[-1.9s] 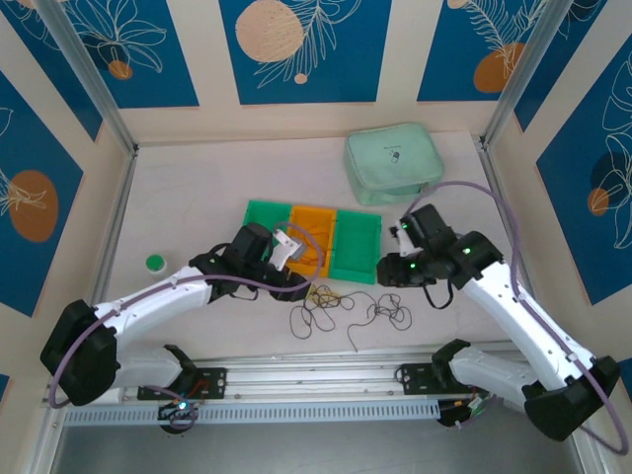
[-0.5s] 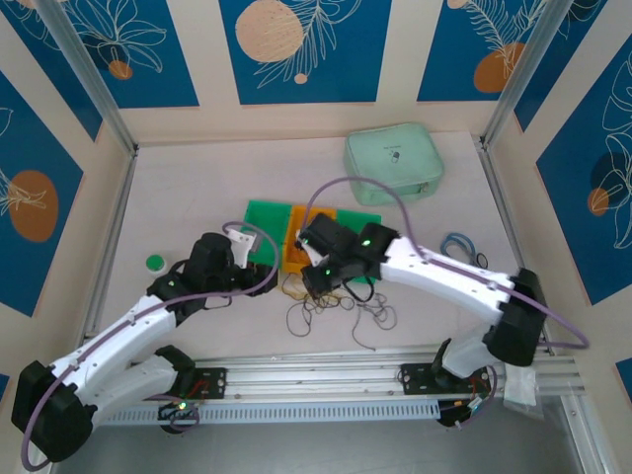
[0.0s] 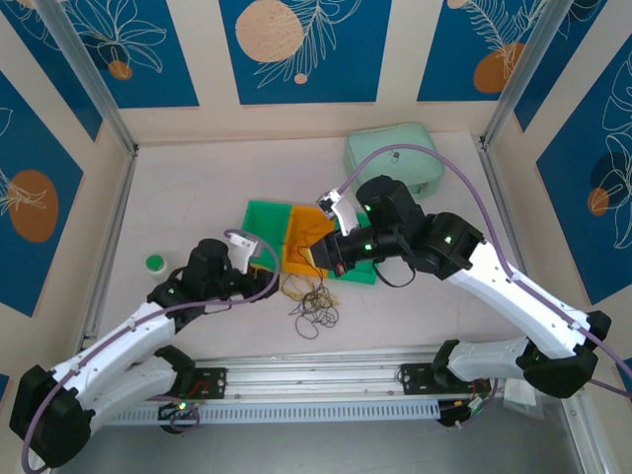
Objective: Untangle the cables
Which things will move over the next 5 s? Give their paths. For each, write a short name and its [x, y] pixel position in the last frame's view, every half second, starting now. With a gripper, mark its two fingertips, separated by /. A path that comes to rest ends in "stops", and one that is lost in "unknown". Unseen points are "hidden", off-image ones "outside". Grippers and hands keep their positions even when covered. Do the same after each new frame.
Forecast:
black cable: [315, 285] [315, 278] [316, 278] [340, 260] [370, 249] [372, 242] [366, 236] [357, 224] [346, 211] [355, 205] [364, 203]
black cable: [322, 310] [323, 304] [323, 304] [327, 304] [333, 304] [335, 307] stops
black cable: [309, 312] [314, 310] [315, 312] [318, 308] [320, 305] [318, 305] [315, 306] stops
robot's left gripper: [269, 271]/[281, 276] [299, 283]/[308, 293] [322, 286]/[331, 299] [320, 294]/[327, 301] [316, 299]/[322, 305] [313, 304]/[320, 310] [322, 296]/[330, 305] [313, 296]/[319, 305] [320, 295]/[325, 304] [300, 279]/[301, 286] [279, 262]/[283, 268]
robot's right gripper: [308, 254]/[308, 254] [309, 246]/[309, 245] [308, 250]/[309, 250] [351, 226]/[351, 226] [402, 211]/[402, 211] [431, 203]/[432, 203] [398, 194]/[398, 194] [377, 179]/[378, 179] [367, 162]/[367, 162] [376, 169]/[377, 169] [381, 172]/[381, 172]

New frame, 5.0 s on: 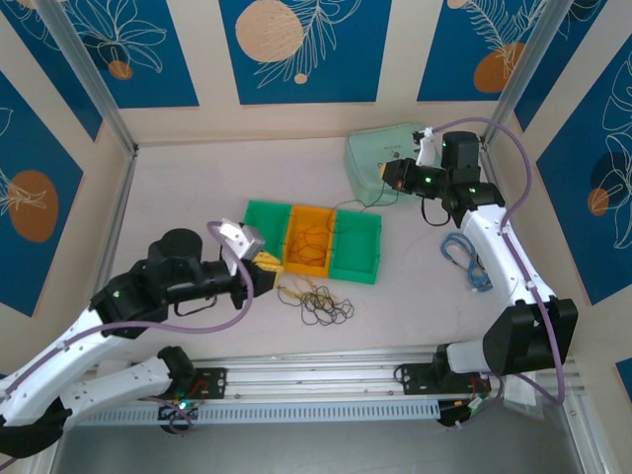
black cable: [364, 203] [354, 212] [354, 222] [350, 232] [348, 241] [354, 246] stops
robot's left gripper: [279, 263]/[283, 268] [273, 252]/[279, 256] [268, 251]/[273, 255] [267, 251]/[273, 255] [265, 252]/[272, 256] [265, 252]/[272, 255] [267, 252]/[273, 256] [265, 255]/[271, 258] [266, 261]/[273, 265] [266, 285]/[274, 288] [265, 293]/[271, 295]
robot's right gripper: [381, 172]/[381, 172] [372, 176]/[372, 176] [374, 180]/[374, 180] [358, 199]/[358, 199] [357, 219]/[358, 219] [382, 207]/[383, 207] [352, 226]/[353, 226] [345, 237]/[350, 236] [354, 224]/[363, 224] [339, 284]/[348, 280] [328, 305]/[338, 301]

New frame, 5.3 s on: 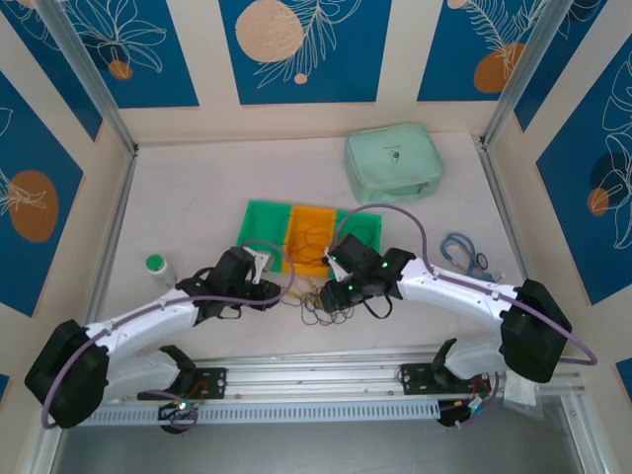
black cable: [335, 311] [335, 311] [335, 311] [333, 310] [332, 309] [306, 279] [309, 282] [311, 281] [311, 278] [313, 277] [316, 280]
black cable: [310, 304] [310, 304] [310, 304] [310, 304] [310, 304] [298, 289] [303, 303] [305, 308] stops
robot's left gripper: [270, 291]/[278, 292] [274, 291]/[281, 293] [274, 289]/[281, 291] [272, 287]/[279, 290] [271, 288]/[278, 290] [269, 284]/[277, 286] [273, 269]/[275, 271] [292, 278]/[297, 283] [294, 277]/[300, 283] [295, 278]/[300, 284] [301, 274]/[305, 279]
robot's right gripper: [327, 302]/[337, 298] [339, 296]/[351, 292] [315, 302]/[325, 296] [312, 297]/[321, 291] [318, 296]/[318, 296] [313, 260]/[313, 260] [316, 262]/[316, 262] [321, 259]/[321, 259] [321, 254]/[321, 254] stops

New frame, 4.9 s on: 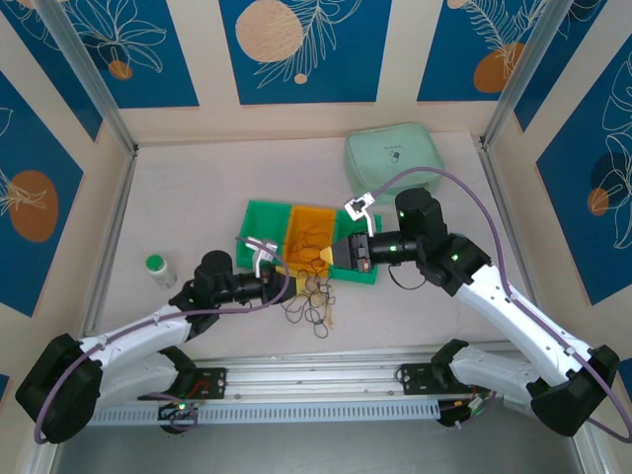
black cable: [316, 280] [318, 279] [324, 270] [331, 261] [330, 258] [327, 258] [321, 261] [322, 271] stops
robot's left gripper: [300, 275]/[305, 280] [306, 276]/[306, 276] [300, 276]/[300, 276] [277, 285]/[277, 285] [270, 277]/[271, 277] [289, 258]/[289, 258] [304, 245]/[304, 245] [307, 243]/[307, 243] [310, 242]/[310, 242] [310, 243]/[310, 243] [310, 237]/[310, 237]
robot's right gripper: [322, 253]/[323, 253] [322, 251]/[322, 251] [348, 239]/[348, 239] [403, 228]/[403, 228] [423, 238]/[423, 238] [401, 243]/[405, 243] [363, 256]/[370, 254] [330, 254]/[337, 249] [318, 245]/[325, 240] [319, 246]/[326, 239] [323, 255]/[326, 247]

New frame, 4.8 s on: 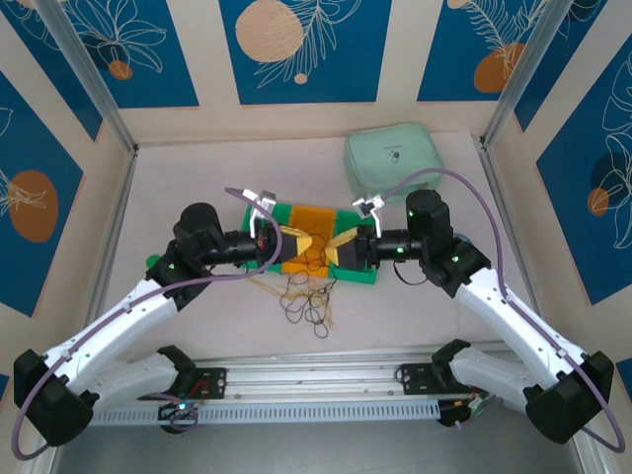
black cable: [320, 269] [317, 267] [317, 267] [319, 263] [318, 262] [318, 261] [319, 259] [325, 242] [336, 223] [347, 229] [350, 245]
robot's left gripper: [310, 239]/[310, 239] [310, 233]/[310, 233] [310, 231]/[310, 231] [308, 229]/[309, 229] [308, 229]/[308, 229] [310, 229]/[310, 229] [302, 228]/[302, 228] [285, 236]/[291, 241] [269, 257]/[282, 265] [265, 264]/[278, 271] [265, 265]/[278, 272]
robot's right gripper: [326, 251]/[331, 243] [321, 261]/[323, 253] [322, 270]/[322, 262] [331, 257]/[335, 251] [334, 260]/[334, 252] [326, 272]/[325, 264] [327, 270]/[327, 270] [333, 242]/[333, 242] [338, 221]/[338, 221] [350, 220]/[350, 220] [358, 245]/[358, 245]

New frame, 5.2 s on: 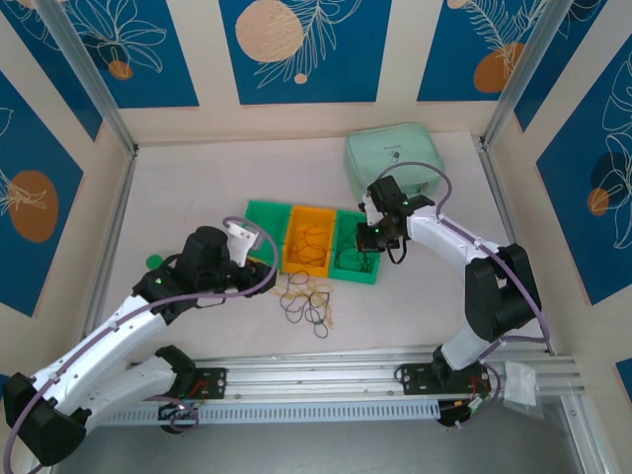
black cable: [305, 305] [305, 305] [305, 305] [305, 305] [305, 305] [306, 305] [306, 302] [303, 292] [301, 281] [303, 277] [302, 274]
yellow cable: [303, 296] [303, 296] [303, 296] [303, 296] [303, 296] [303, 296] [303, 296] [300, 292] [295, 288] stops
robot's left gripper: [265, 265]/[277, 271] [266, 269]/[276, 274] [268, 286]/[275, 289] [278, 312]/[286, 313] [284, 317]/[291, 317] [289, 316]/[293, 316] [291, 308]/[291, 308] [289, 281]/[289, 281] [294, 249]/[294, 249] [301, 247]/[301, 247] [299, 237]/[299, 237]
robot's right gripper: [362, 248]/[363, 248] [357, 251]/[364, 251] [353, 245]/[365, 242] [334, 300]/[345, 295] [338, 293]/[350, 289] [347, 288]/[359, 284] [347, 287]/[359, 284] [345, 285]/[356, 282] [339, 286]/[349, 282] [317, 275]/[327, 271] [326, 273]/[335, 269]

